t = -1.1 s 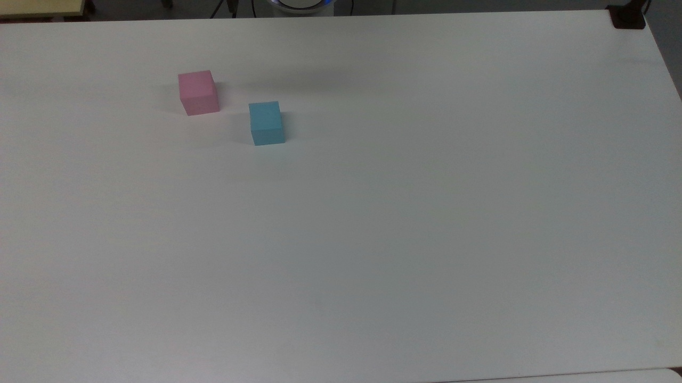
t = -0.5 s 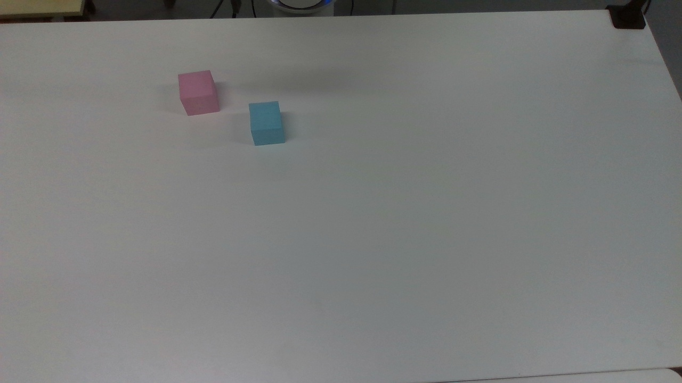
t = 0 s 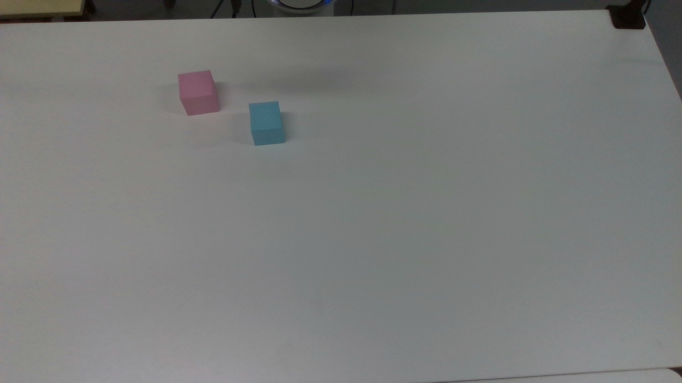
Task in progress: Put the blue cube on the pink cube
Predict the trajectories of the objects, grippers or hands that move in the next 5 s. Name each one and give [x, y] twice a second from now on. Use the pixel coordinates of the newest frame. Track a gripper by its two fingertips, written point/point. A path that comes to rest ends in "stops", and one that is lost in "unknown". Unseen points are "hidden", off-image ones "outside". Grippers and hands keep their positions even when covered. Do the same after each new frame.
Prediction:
blue cube: [266, 123] [266, 123] [266, 123] [266, 123] [266, 123] [266, 123] [255, 99] [220, 77] [194, 70] stops
gripper: [176, 4]/[234, 7] [169, 7]/[228, 9] [178, 39]/[230, 27] [215, 78]/[262, 69] [237, 101]/[281, 97] [249, 118]/[291, 116] [248, 99]/[274, 97] [203, 73]/[231, 70] [180, 66]/[207, 64] [175, 65]/[209, 63] [156, 53]/[203, 51]

